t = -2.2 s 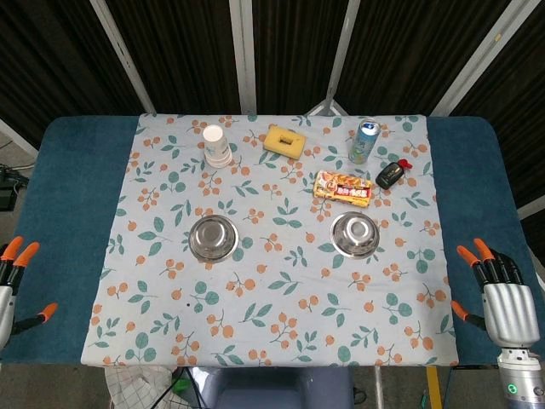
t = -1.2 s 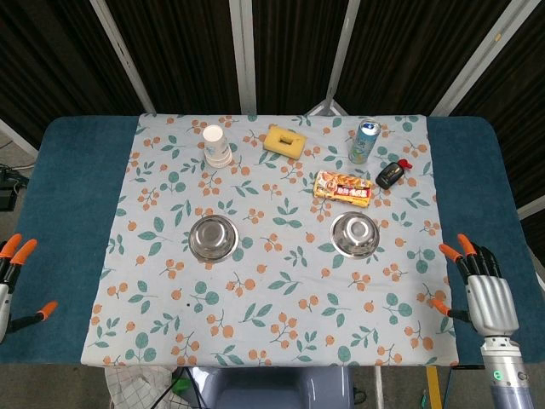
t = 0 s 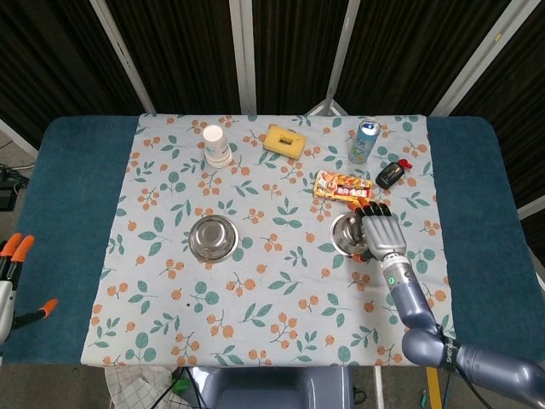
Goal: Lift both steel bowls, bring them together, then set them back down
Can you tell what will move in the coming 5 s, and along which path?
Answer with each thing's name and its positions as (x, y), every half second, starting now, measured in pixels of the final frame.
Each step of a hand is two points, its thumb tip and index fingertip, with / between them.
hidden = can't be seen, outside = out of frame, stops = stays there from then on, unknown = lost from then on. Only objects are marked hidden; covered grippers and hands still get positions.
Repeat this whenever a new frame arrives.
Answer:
steel bowl: (214, 238) (214, 238) (214, 238) (214, 238) (214, 238) (214, 238) (214, 238) (213, 239) (211, 242) (211, 232) (212, 214)
steel bowl: (354, 234) (354, 234) (352, 237) (354, 231) (365, 220) (393, 209) (409, 204) (414, 202) (415, 200) (415, 196) (399, 187)
left robot hand: (56, 300)/(32, 237) (57, 299)/(33, 236) (57, 297)/(32, 235) (78, 287)/(62, 226) (125, 262)/(128, 204) (180, 257)/(192, 204) (211, 263)/(227, 214) (215, 264)/(230, 218) (213, 263)/(228, 224) (213, 254)/(224, 212) (217, 234)/(219, 189)
right robot hand: (353, 257)/(349, 204) (353, 258)/(349, 210) (349, 259)/(345, 214) (350, 253)/(347, 207) (361, 243)/(359, 193) (388, 234)/(390, 183) (403, 230)/(408, 178) (408, 227)/(414, 176) (409, 226)/(416, 174) (409, 222)/(416, 169) (392, 213)/(402, 159)

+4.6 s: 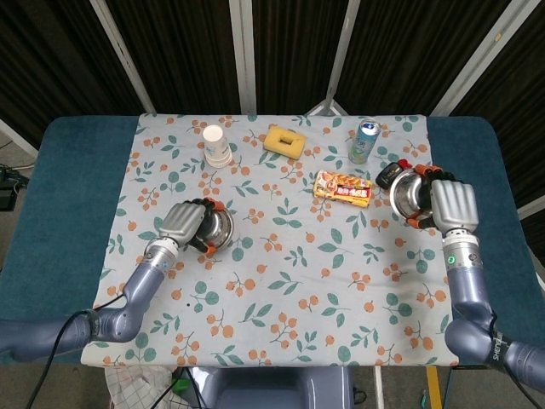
steel bowl: (209, 228) (212, 209) (203, 190) (219, 188) (237, 190) (247, 193) (249, 196) (255, 200) (257, 202) stops
steel bowl: (414, 195) (394, 184) (365, 180) (336, 181) (320, 186) (304, 192) (290, 197) (283, 202) (286, 202) (287, 204) (292, 203)
left robot hand: (213, 251)/(222, 207) (219, 228)/(218, 183) (210, 208)/(209, 162) (223, 209)/(223, 161) (241, 215)/(242, 162) (253, 219)/(255, 164) (255, 222)/(256, 167) (262, 226)/(263, 171) (264, 229)/(266, 173) stops
right robot hand: (408, 221)/(416, 169) (387, 210)/(397, 156) (357, 203)/(367, 151) (329, 205)/(334, 152) (313, 210)/(316, 157) (298, 216)/(301, 163) (284, 221)/(288, 166) (274, 227)/(279, 172) (276, 228)/(280, 175) (276, 230)/(280, 176) (281, 229)/(285, 175)

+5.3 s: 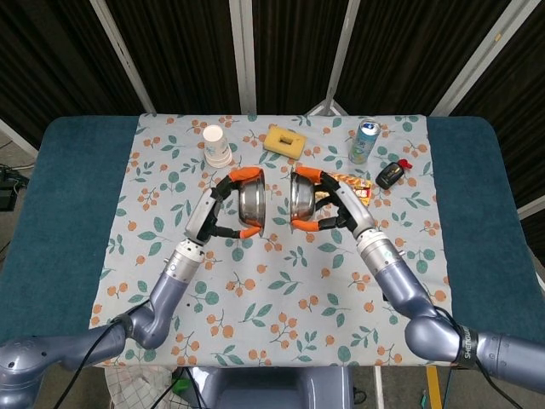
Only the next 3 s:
steel bowl: (253, 201) (210, 198) (192, 226) (203, 234) (214, 236) stops
steel bowl: (302, 197) (336, 198) (343, 222) (342, 234) stops
left robot hand: (259, 228)/(259, 170) (220, 223)/(216, 172) (204, 245)/(198, 201) (213, 251)/(210, 208) (211, 248)/(209, 200) (186, 235)/(185, 180) (105, 272)/(98, 211)
right robot hand: (293, 222)/(297, 170) (336, 225)/(330, 170) (349, 245)/(329, 197) (351, 257)/(328, 211) (360, 246)/(340, 197) (377, 215)/(373, 156) (411, 252)/(410, 190)

